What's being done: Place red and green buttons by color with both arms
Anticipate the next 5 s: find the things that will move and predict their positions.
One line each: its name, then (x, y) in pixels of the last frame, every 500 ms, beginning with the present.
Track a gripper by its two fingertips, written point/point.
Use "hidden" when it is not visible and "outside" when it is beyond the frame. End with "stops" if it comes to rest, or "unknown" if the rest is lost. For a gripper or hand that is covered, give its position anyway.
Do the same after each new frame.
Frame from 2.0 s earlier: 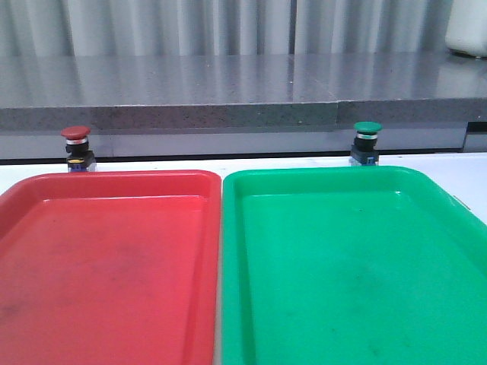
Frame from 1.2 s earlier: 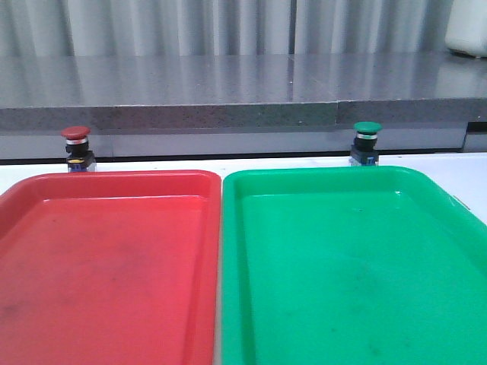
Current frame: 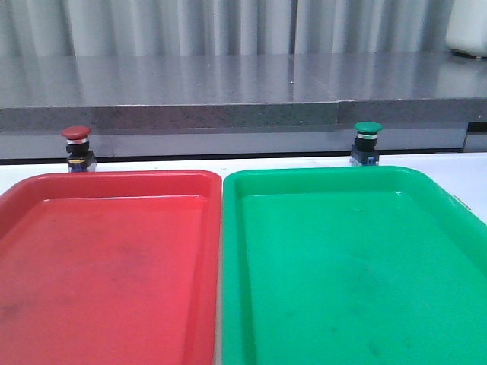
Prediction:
red push button: (78, 150) (78, 150) (78, 150) (78, 150) (78, 150) (78, 150) (78, 150) (61, 82) (76, 193) (72, 237) (72, 237)
robot's left gripper: outside outside outside outside/(8, 7) (24, 80)/(81, 82) (54, 129)/(103, 132) (68, 128)/(90, 129) (37, 42)/(63, 42) (66, 162)/(95, 164) (66, 205)/(95, 209) (56, 204)/(106, 211)

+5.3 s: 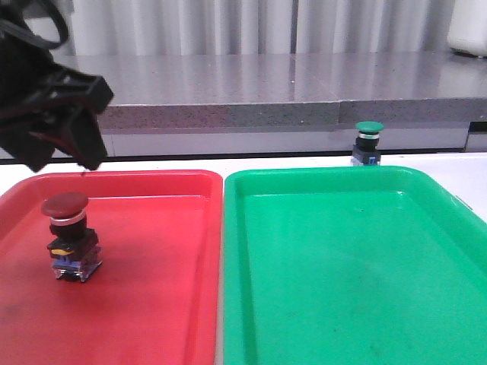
green push button: (366, 145) (366, 145) (366, 145) (366, 145) (366, 145) (366, 145) (366, 145) (366, 145) (366, 145) (371, 120) (371, 127)
robot's left gripper: (52, 136)/(91, 138) outside outside stops
robot's right gripper: outside outside outside outside outside outside (432, 63)/(485, 61) (357, 115)/(398, 112) (350, 148)/(379, 146) (354, 122)/(377, 121) (362, 92)/(389, 91)

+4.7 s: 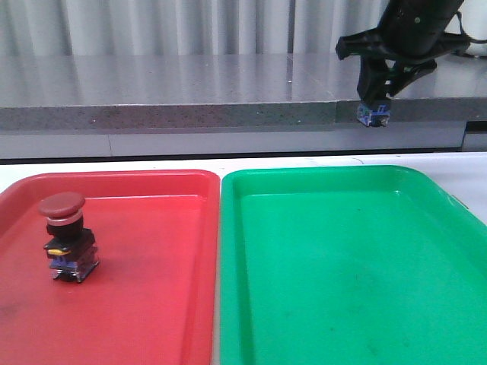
green push button: (375, 101) (368, 146) (360, 191) (355, 227) stops
robot's right gripper: (360, 93)/(385, 92) (354, 139)/(384, 136) (332, 214)/(362, 207) (323, 227)/(368, 215) (381, 82)/(416, 81) outside outside stops

